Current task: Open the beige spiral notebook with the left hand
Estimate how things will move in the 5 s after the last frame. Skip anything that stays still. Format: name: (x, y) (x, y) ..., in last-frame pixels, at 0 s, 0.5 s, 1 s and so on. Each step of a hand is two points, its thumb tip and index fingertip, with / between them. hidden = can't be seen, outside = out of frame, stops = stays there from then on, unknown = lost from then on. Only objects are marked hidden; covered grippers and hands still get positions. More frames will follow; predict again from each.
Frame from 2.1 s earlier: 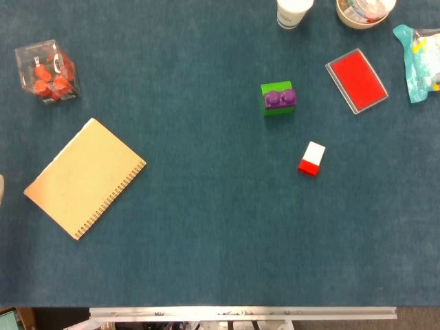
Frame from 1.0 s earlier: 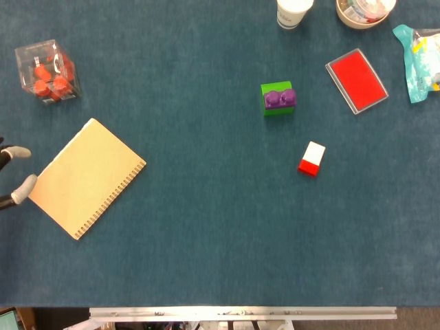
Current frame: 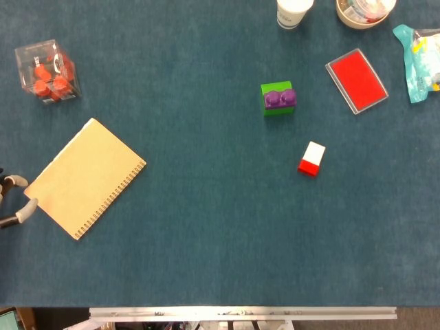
beige spiral notebook: (85, 179) (87, 180) (99, 181) (115, 182) (115, 182) (115, 182) (115, 182) (115, 182) (108, 184) (100, 184) (100, 184)
left robot hand: (36, 200)/(27, 184) (44, 202)/(36, 186) (66, 213)/(60, 195) (86, 218)/(84, 192) (86, 198)/(87, 157) (149, 210)/(154, 174) (173, 208)/(175, 178) (166, 197)/(164, 169) (151, 189)/(147, 162) (125, 185)/(128, 154) (76, 189)/(109, 150)

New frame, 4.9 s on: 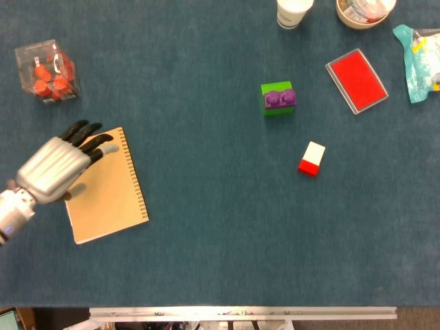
beige spiral notebook: (100, 184) (100, 184) (100, 184) (100, 184) (101, 184) (110, 180) (129, 169) (137, 161) (138, 160) (140, 161) (141, 164)
left robot hand: (84, 186)/(117, 148) (57, 198)/(91, 161) (53, 205)/(87, 171) (57, 207)/(90, 172) (66, 207)/(98, 171) (78, 206)/(109, 169) (105, 199)/(131, 159) (125, 179)/(151, 143) (135, 173)/(152, 160) (143, 166)/(156, 163) (141, 164)/(155, 165)

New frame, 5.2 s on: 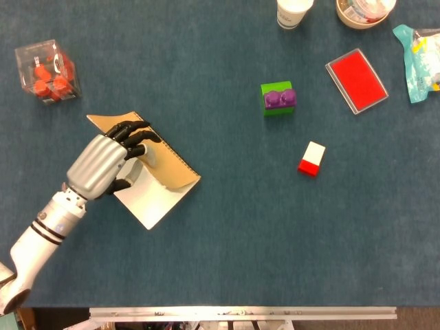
beige spiral notebook: (141, 166) (103, 168) (90, 182) (103, 193) (102, 201) (96, 205) stops
left robot hand: (140, 163)/(153, 166) (86, 171)/(101, 173) (113, 187)/(119, 188) (154, 207)/(159, 208) (166, 218)/(195, 203) (171, 229)/(208, 199) (189, 232)/(221, 196) (178, 218)/(207, 177) (149, 211)/(176, 168) (120, 220)/(148, 180) (122, 226)/(150, 187)

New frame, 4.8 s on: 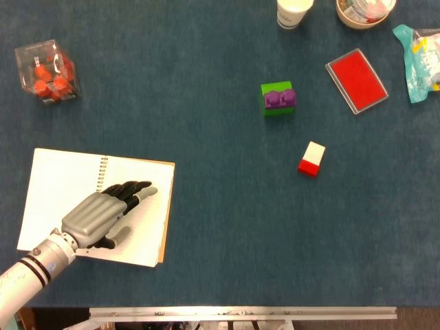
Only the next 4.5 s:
left robot hand: (129, 228)/(156, 190) (111, 226)/(138, 185) (98, 239)/(123, 196) (124, 247)/(150, 204) (141, 251)/(167, 209) (150, 246)/(179, 203) (132, 241)/(161, 199) (100, 264)/(128, 221) (109, 276)/(138, 235) (94, 227)/(118, 181)

